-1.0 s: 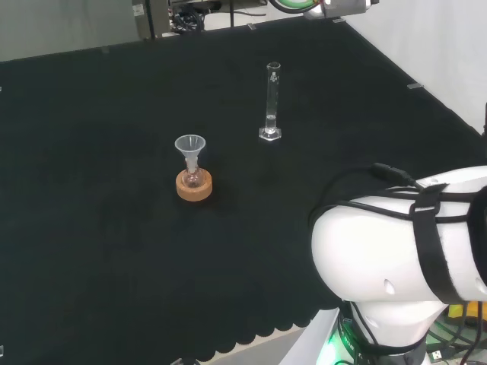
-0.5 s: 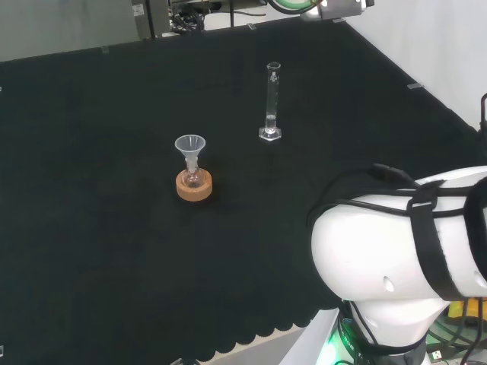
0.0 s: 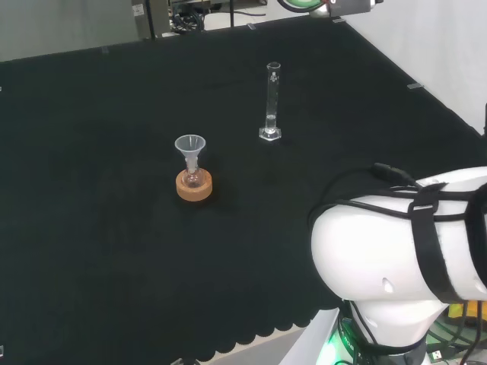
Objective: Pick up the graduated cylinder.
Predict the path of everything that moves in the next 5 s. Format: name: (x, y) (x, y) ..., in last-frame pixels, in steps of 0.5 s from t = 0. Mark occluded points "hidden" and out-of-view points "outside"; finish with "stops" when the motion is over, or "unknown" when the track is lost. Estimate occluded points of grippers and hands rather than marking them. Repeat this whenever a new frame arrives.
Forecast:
robot's hand: outside outside outside (281, 5) (279, 20) outside outside (292, 39) (287, 55) (282, 72) (274, 80)

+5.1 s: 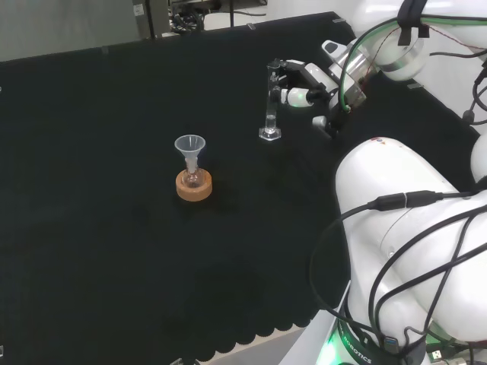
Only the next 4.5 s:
clear glass graduated cylinder: (272, 103) (272, 103) (272, 103) (272, 103) (270, 104) (270, 104) (274, 102) (280, 96) (285, 93) (284, 101)
robot's hand: (271, 81) (270, 89) (267, 93) (264, 96) (260, 97) (261, 97) (266, 104) (273, 96) (275, 91) (272, 103)

